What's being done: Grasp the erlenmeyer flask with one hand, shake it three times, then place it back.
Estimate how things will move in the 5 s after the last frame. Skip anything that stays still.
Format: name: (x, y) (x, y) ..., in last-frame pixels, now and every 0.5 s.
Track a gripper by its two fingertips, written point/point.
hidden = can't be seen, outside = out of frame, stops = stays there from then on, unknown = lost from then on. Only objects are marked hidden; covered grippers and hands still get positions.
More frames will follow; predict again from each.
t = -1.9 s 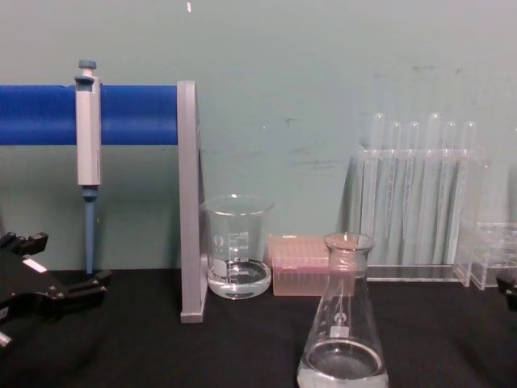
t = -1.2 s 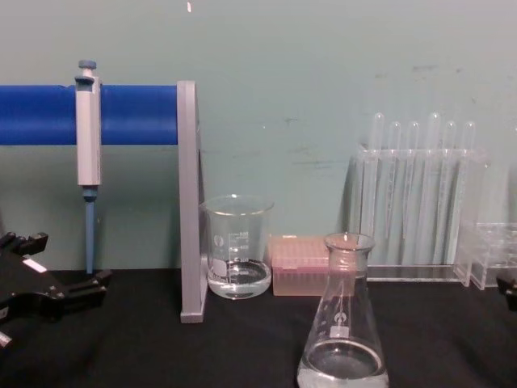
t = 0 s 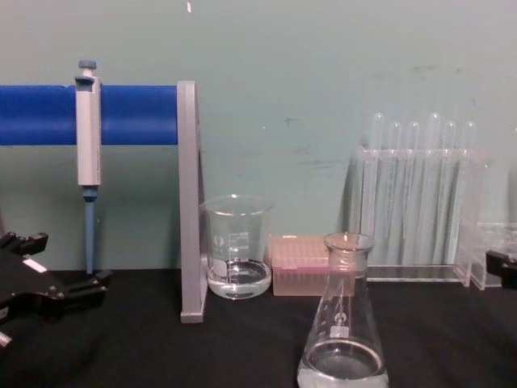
robot's right gripper: (499, 267)/outside (473, 272)/outside (428, 302)/(475, 271) (375, 307)/(423, 273) (344, 299)/(393, 267) (319, 289)/(368, 259) (307, 285)/(356, 256) (306, 287)/(355, 258) (308, 290)/(357, 261) (309, 290)/(357, 261) (318, 282)/(346, 266)

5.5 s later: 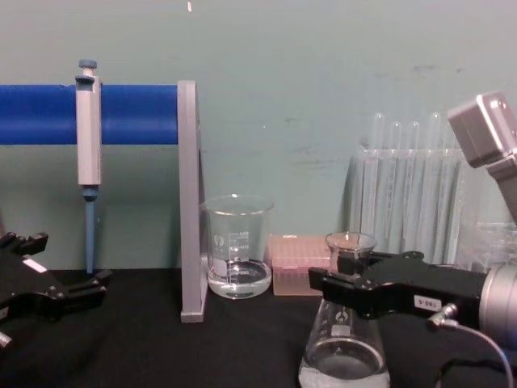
glass erlenmeyer flask: (345, 323) (351, 284) (361, 233) (370, 200) (373, 191) (372, 200) (359, 213) (327, 234) (294, 254) (280, 262) (292, 251)
robot's right gripper: (321, 280)/(344, 267) (328, 240)/(351, 228) (339, 182)/(363, 173) (351, 149)/(375, 140) (354, 141)/(378, 133) (352, 152)/(376, 143) (339, 163)/(363, 154) (308, 178)/(332, 168) (265, 197)/(289, 183) (232, 213)/(256, 195) (221, 225)/(245, 206)

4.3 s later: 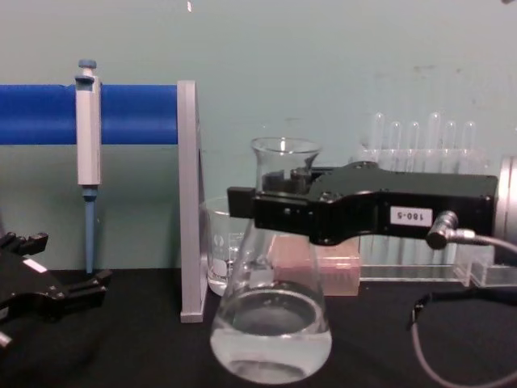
glass erlenmeyer flask: (275, 267) (287, 255) (299, 244) (318, 230) (358, 214) (400, 208) (422, 206) (435, 205) (429, 207) (398, 213) (353, 225)
robot's right gripper: (244, 206)/(268, 191) (221, 223)/(245, 204) (241, 210)/(265, 193) (291, 178)/(314, 166) (337, 165)/(360, 155) (379, 161)/(402, 153) (408, 159)/(433, 152) (420, 159)/(445, 152) (415, 161)/(440, 153) (383, 164)/(407, 156) (331, 174)/(355, 164)

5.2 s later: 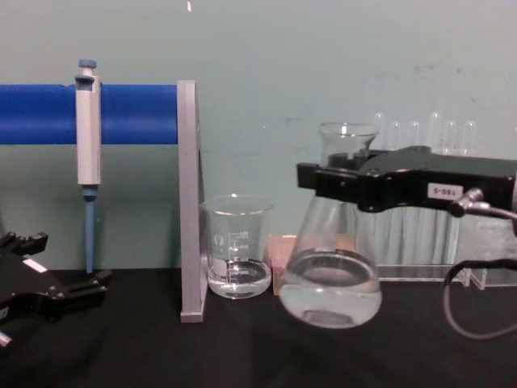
glass erlenmeyer flask: (335, 231) (294, 255) (265, 279) (257, 289) (285, 267) (322, 237) (365, 217) (404, 207) (423, 204) (412, 207) (388, 212)
robot's right gripper: (312, 179)/(335, 168) (264, 199)/(288, 185) (231, 223)/(255, 206) (221, 230)/(244, 212) (232, 221)/(255, 203) (283, 186)/(306, 173) (346, 167)/(369, 157) (389, 160)/(413, 152) (408, 157)/(432, 150) (404, 158)/(428, 150) (376, 162)/(400, 153)

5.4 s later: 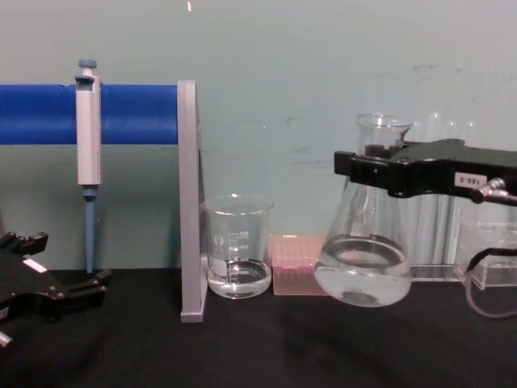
glass erlenmeyer flask: (368, 216) (355, 242) (341, 268) (330, 293) (328, 309) (325, 326) (325, 337) (326, 339) stops
robot's right gripper: (348, 167)/(372, 158) (326, 181)/(350, 171) (313, 212)/(336, 201) (305, 245)/(327, 232) (301, 271)/(323, 258) (298, 284)/(320, 271) (299, 292)/(321, 278) (301, 293)/(322, 279) (298, 294)/(325, 277) (288, 302)/(335, 271) (289, 303)/(337, 271)

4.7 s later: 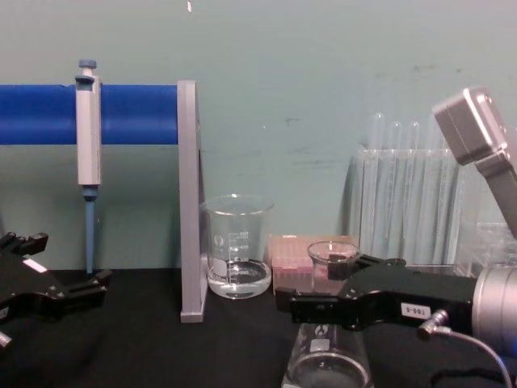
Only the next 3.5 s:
robot's right gripper: (287, 302)/(336, 271) (299, 305)/(346, 273) (345, 322)/(388, 284) (392, 286)/(434, 252) (419, 208)/(475, 191) (422, 248)/(481, 236) (416, 303)/(473, 288) (416, 316)/(474, 301)

